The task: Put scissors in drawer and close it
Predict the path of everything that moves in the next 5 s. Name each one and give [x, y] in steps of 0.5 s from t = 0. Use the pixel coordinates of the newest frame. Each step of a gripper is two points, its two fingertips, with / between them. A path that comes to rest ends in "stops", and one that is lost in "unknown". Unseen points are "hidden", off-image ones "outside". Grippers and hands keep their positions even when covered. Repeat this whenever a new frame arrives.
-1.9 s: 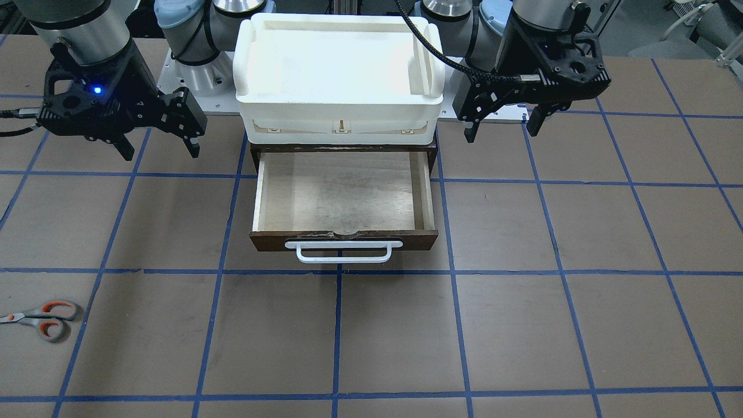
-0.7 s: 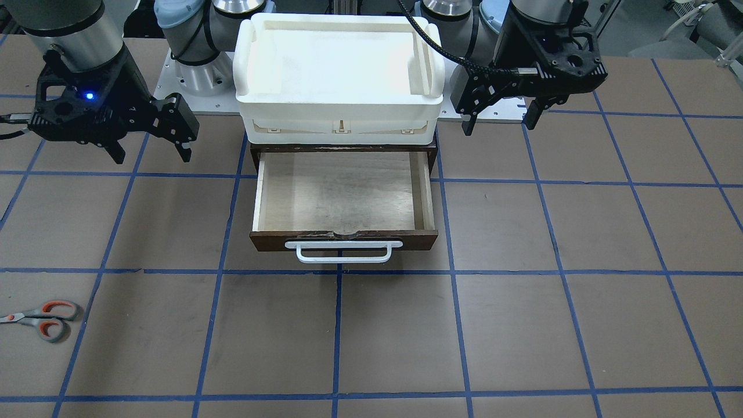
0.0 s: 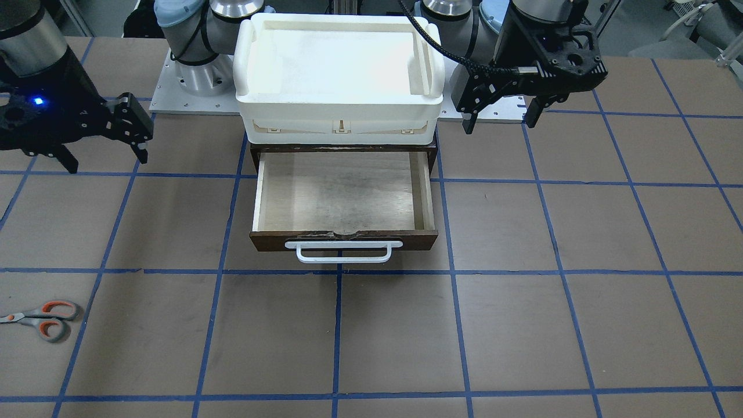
robot's right gripper: [146, 156]/[81, 166] [80, 171]/[16, 197] [42, 214]/outside [15, 248]/outside [25, 267]/[5, 314] [27, 277]/[17, 322] [29, 281]/[24, 325] [28, 279]/[23, 322] [32, 277]/[26, 319] [34, 282]/[30, 312] [28, 291]/[27, 306]

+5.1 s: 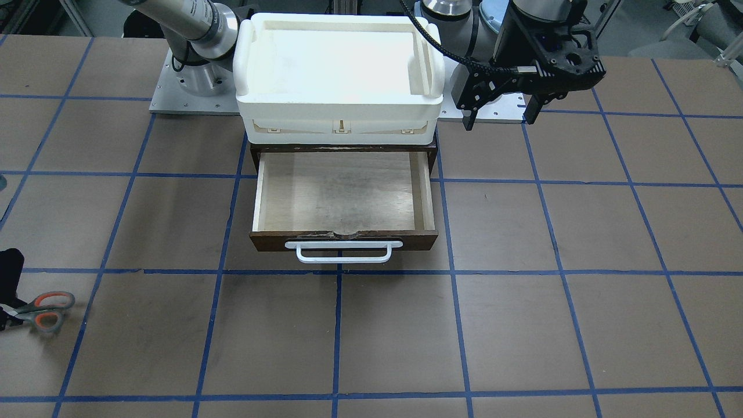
scissors with orange and grey handles: [24, 311] [20, 306] [80, 271] [167, 241] [259, 213] [315, 199] [332, 204] [345, 212] stops
robot's left gripper: [528, 114]/[470, 123] [527, 114]/[469, 123] [527, 114]/[469, 123] [527, 114]/[469, 122] [528, 111]/[469, 119] [528, 105]/[470, 113] [528, 101]/[470, 110] [528, 101]/[470, 109] [528, 101]/[470, 109] [526, 107]/[469, 115] [512, 172]/[456, 181]
robot's right gripper: [26, 292]/[24, 306] [17, 289]/[15, 305] [79, 253]/[77, 270] [171, 226]/[170, 242] [258, 193]/[258, 209] [317, 175]/[317, 190] [340, 178]/[341, 192] [341, 176]/[340, 192] [342, 159]/[331, 198] [310, 173]/[269, 205] [244, 163]/[188, 183]

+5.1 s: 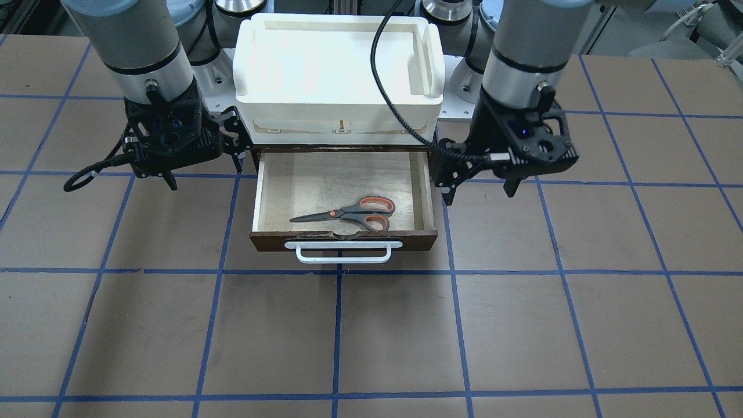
wooden drawer with white handle: [344, 203] [344, 203] [344, 203] [344, 202] [345, 200] [345, 188] [344, 171] [344, 156] stops
robot's left gripper: [506, 186]/[449, 195] [447, 256]/[394, 265] [398, 291]/[349, 299] [377, 281]/[332, 286] [376, 258]/[330, 263] [381, 232]/[335, 236] [385, 203]/[340, 208] [391, 175]/[349, 182] [392, 170]/[350, 179] [399, 194]/[355, 207] [451, 171]/[398, 186]
robot's right gripper: [239, 162]/[181, 180] [217, 154]/[155, 167] [215, 143]/[151, 149] [213, 135]/[149, 137] [212, 127]/[149, 126] stops

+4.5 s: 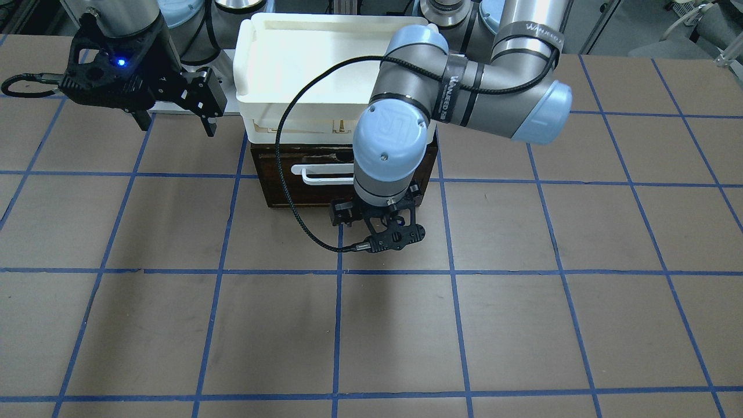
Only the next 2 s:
robot's left gripper: [402, 195]/[357, 208] [456, 168]/[402, 182] [503, 119]/[445, 127] [526, 137]/[468, 145] [524, 139]/[466, 147]

